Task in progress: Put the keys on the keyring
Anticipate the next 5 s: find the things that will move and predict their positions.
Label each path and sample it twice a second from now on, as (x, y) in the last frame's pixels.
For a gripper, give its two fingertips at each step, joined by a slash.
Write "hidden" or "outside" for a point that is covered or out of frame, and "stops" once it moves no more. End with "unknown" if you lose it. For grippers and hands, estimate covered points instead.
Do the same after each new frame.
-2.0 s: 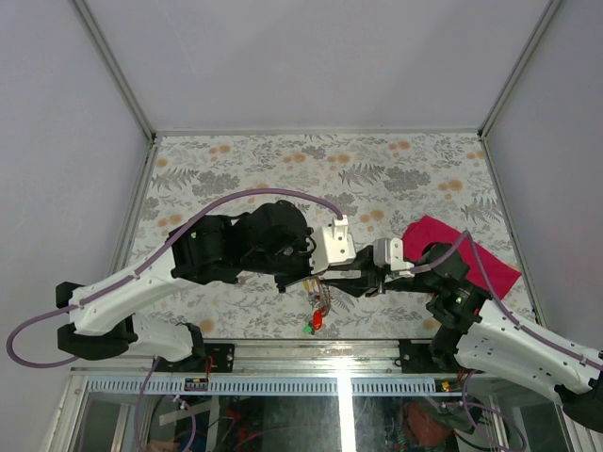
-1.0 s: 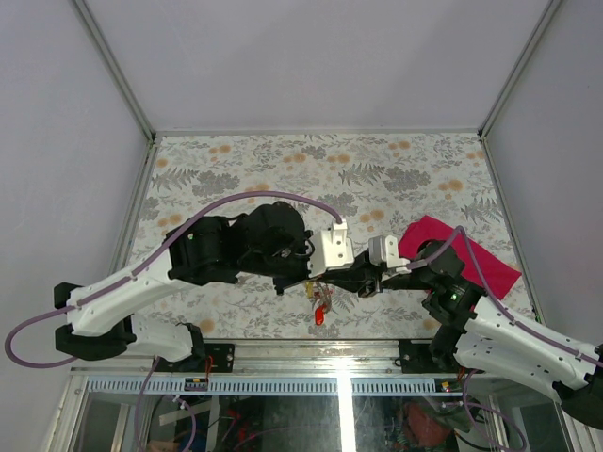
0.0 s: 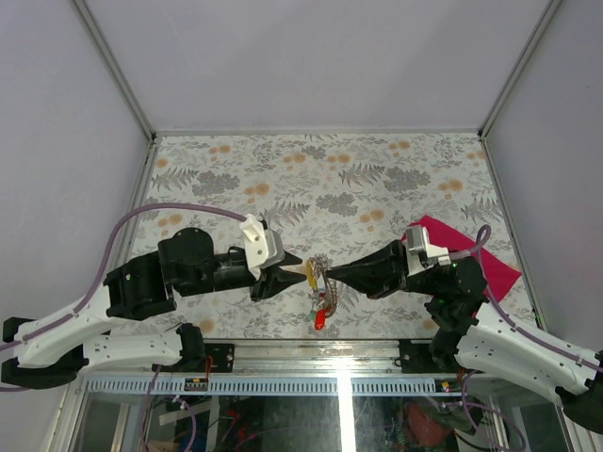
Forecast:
large keyring with colored tags: (324, 290) (332, 264) (333, 273) (333, 282) (329, 285) (331, 289) (340, 294) (332, 298) (327, 302) (329, 289) (336, 281)
key with yellow tag: (312, 275) (321, 251) (320, 260) (321, 268) (321, 280) (325, 282) (332, 283) (330, 282) (325, 284) (323, 274) (334, 272)
robot's left gripper: (304, 263)/(307, 276) (303, 249)/(308, 262) (317, 253)/(319, 262) (329, 265)/(330, 273) (331, 266)/(332, 273) (337, 269)/(337, 270) (336, 278)/(336, 279) (332, 281)/(332, 281) (328, 279)/(328, 282) (312, 259)/(315, 269) (310, 252)/(315, 263)
robot's right gripper: (328, 271)/(328, 271) (336, 242)/(336, 242) (333, 250)/(333, 250) (334, 263)/(334, 263) (334, 268)/(334, 268) (338, 269)/(338, 269) (337, 275)/(337, 270) (334, 281)/(334, 276) (331, 284)/(331, 284) (334, 270)/(334, 270) (339, 266)/(339, 266)

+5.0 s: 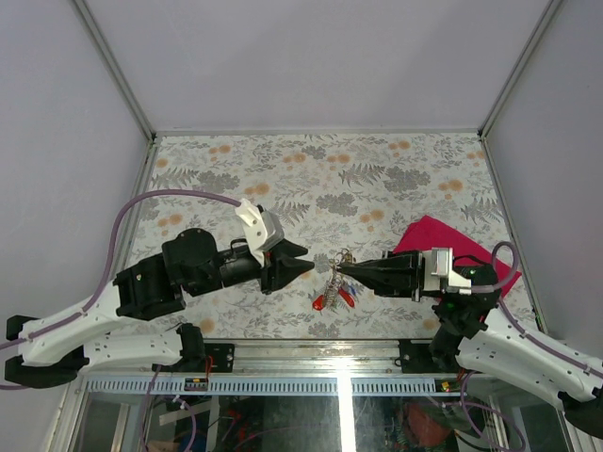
large keyring with colored tags: (336, 281) (334, 287) (333, 289) (330, 286) (330, 285) (331, 290) (322, 290) (322, 288) (323, 292) stops
key with yellow tag: (334, 272) (332, 279) (325, 276) (322, 272) (323, 275) (321, 280) (313, 282) (320, 276) (317, 280) stops
robot's left gripper: (310, 253)/(315, 263) (313, 264)/(316, 274) (317, 270)/(318, 283) (322, 267)/(324, 282) (327, 270)/(328, 277) (328, 271)/(329, 271) (323, 274)/(323, 274) (322, 276)/(322, 276) (322, 276)/(322, 276) (324, 276)/(324, 277) (319, 270)/(320, 278)
robot's right gripper: (339, 266)/(339, 266) (337, 278)/(337, 278) (328, 270)/(328, 270) (330, 269)/(330, 269) (330, 270)/(330, 270) (333, 274)/(332, 267) (344, 268)/(344, 254) (332, 279)/(331, 265) (330, 279)/(328, 269) (325, 278)/(324, 274) (325, 282)/(325, 282)

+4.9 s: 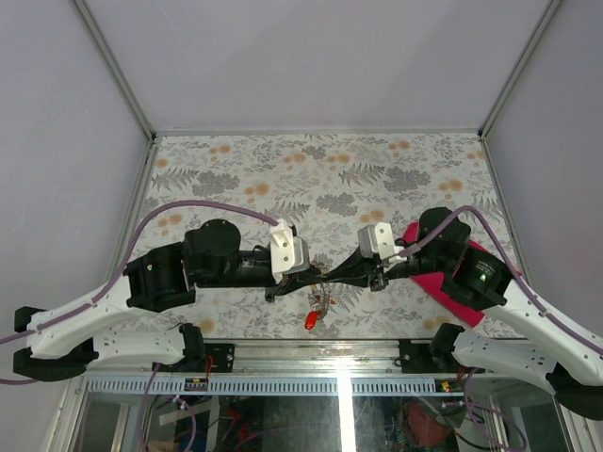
large keyring with colored tags: (322, 294) (331, 292) (333, 294) (335, 295) (337, 299) (337, 300) (337, 300) (335, 300) (335, 301) (334, 301) (330, 296)
key with yellow tag: (317, 282) (323, 278) (326, 280) (331, 278) (334, 284) (333, 286) (332, 286) (330, 286) (330, 289) (329, 289) (324, 282)
key with black tag: hidden hidden hidden (235, 280) (235, 280) hidden hidden (235, 280) (243, 271) (280, 250) (315, 256)
robot's left gripper: (322, 273)/(322, 278) (309, 269)/(311, 278) (303, 251)/(309, 258) (267, 242)/(281, 242) (251, 267)/(272, 260) (229, 283)/(245, 272) (235, 285)/(245, 278) (239, 282)/(241, 281) (241, 266)/(241, 266) (275, 231)/(275, 231) (313, 249)/(313, 249)
robot's right gripper: (323, 278)/(323, 278) (332, 279)/(332, 279) (334, 277)/(334, 277) (340, 280)/(340, 280) (340, 286)/(340, 286) (340, 287)/(340, 287) (339, 287)/(339, 287) (337, 287)/(337, 287) (337, 288)/(337, 288) (335, 288)/(335, 288) (333, 281)/(333, 281)

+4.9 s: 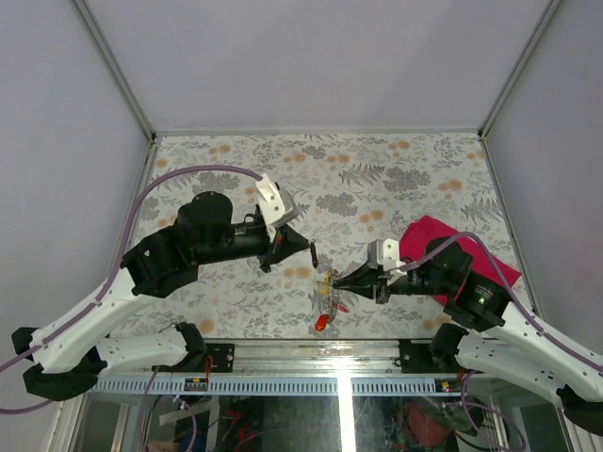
large keyring with colored tags: (331, 299) (327, 288) (328, 290) (325, 287) (323, 285) (324, 284) (326, 281) (330, 280) (338, 279) (358, 268) (369, 268)
key with yellow tag: (325, 284) (322, 274) (324, 274) (321, 273) (320, 271) (321, 268) (324, 267) (326, 264) (330, 262) (353, 255) (370, 253)
key with black tag: (314, 253) (318, 264) (320, 269) (319, 269) (318, 269) (319, 268) (320, 268) (322, 269) (320, 309) (318, 322) (318, 322)
robot's left gripper: (308, 241)/(308, 242) (318, 262)/(318, 263) (319, 269)/(320, 270) (319, 269)/(319, 269) (319, 268)/(319, 269) (319, 269)/(319, 269) (323, 269)/(323, 270) (324, 268)/(324, 269) (320, 273)/(320, 273) (305, 270)/(311, 280) (304, 301)/(315, 311)
robot's right gripper: (334, 284)/(334, 284) (330, 273)/(330, 273) (327, 268)/(327, 268) (326, 267)/(326, 267) (325, 266)/(325, 266) (327, 265)/(327, 265) (329, 262)/(329, 262) (332, 262)/(332, 262) (342, 256)/(342, 256) (360, 245)/(360, 245) (376, 251)/(376, 251)

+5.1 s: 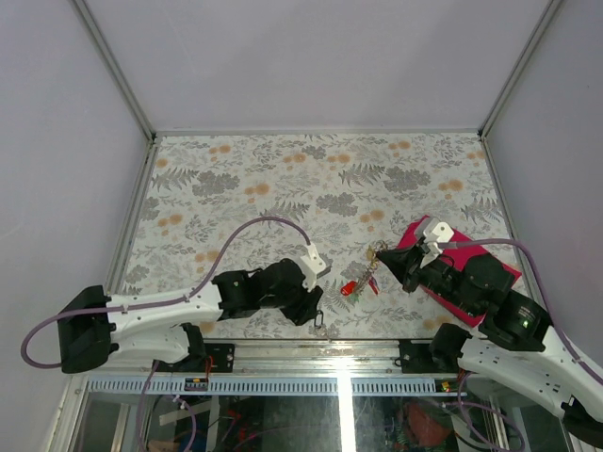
large keyring with colored tags: (368, 270) (378, 270) (380, 267) (379, 267) (379, 267) (373, 270) (360, 276) (348, 282) (339, 285) (332, 287) (325, 289)
key with yellow tag: (371, 254) (379, 253) (382, 254) (381, 253) (380, 253) (373, 256) (359, 262) (345, 269) (335, 273) (328, 275) (321, 277)
key with black tag: (318, 322) (318, 322) (318, 322) (319, 322) (321, 325) (319, 314) (314, 291) (308, 268) (307, 265) (309, 270) (310, 276)
robot's left gripper: (307, 302)/(317, 314) (314, 312)/(320, 325) (318, 319)/(322, 330) (317, 320)/(321, 329) (315, 323)/(316, 326) (317, 318)/(317, 318) (312, 285)/(313, 285) (307, 263)/(307, 263) (310, 266)/(310, 266) (313, 273)/(313, 274) (314, 273)/(314, 273)
robot's right gripper: (377, 252)/(377, 252) (383, 251)/(383, 251) (386, 250)/(386, 250) (386, 251)/(386, 251) (386, 251)/(386, 251) (383, 256)/(383, 256) (375, 274)/(375, 274) (353, 274)/(353, 274) (331, 272)/(331, 272) (325, 272)/(325, 272) (321, 276)/(321, 276)

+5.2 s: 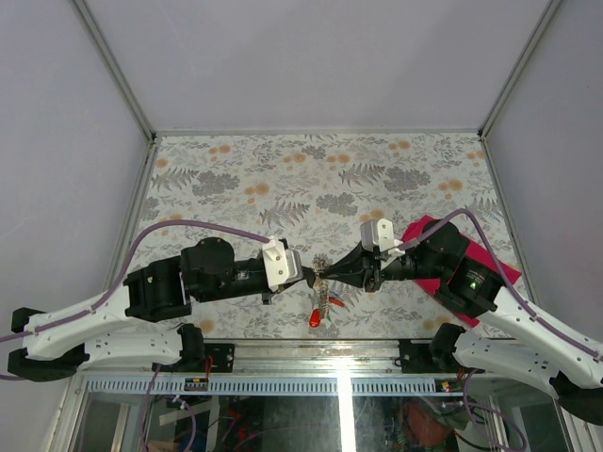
large keyring with colored tags: (323, 289) (318, 287) (320, 286) (321, 285) (322, 283) (318, 275) (322, 271) (323, 276) (324, 278) stops
key with yellow tag: (318, 278) (317, 270) (318, 269) (319, 267) (319, 264) (317, 258) (319, 255) (321, 257) (322, 259) stops
key with black tag: (311, 278) (311, 277) (312, 274) (314, 272) (314, 269) (311, 265) (314, 259) (317, 262) (318, 264) stops
robot's left gripper: (314, 274)/(314, 274) (314, 275)/(314, 275) (315, 275)/(315, 275) (315, 274)/(316, 275) (316, 273)/(316, 274) (313, 265)/(313, 266) (302, 252)/(306, 262) (318, 252)/(321, 263) (325, 260)/(327, 266) (328, 261)/(329, 268) (327, 261)/(329, 271)
robot's right gripper: (320, 274)/(320, 274) (320, 270)/(320, 270) (320, 269)/(320, 269) (321, 265)/(321, 265) (322, 263)/(322, 263) (320, 254)/(320, 254) (326, 250)/(326, 250) (327, 254)/(327, 254) (327, 258)/(327, 258) stops

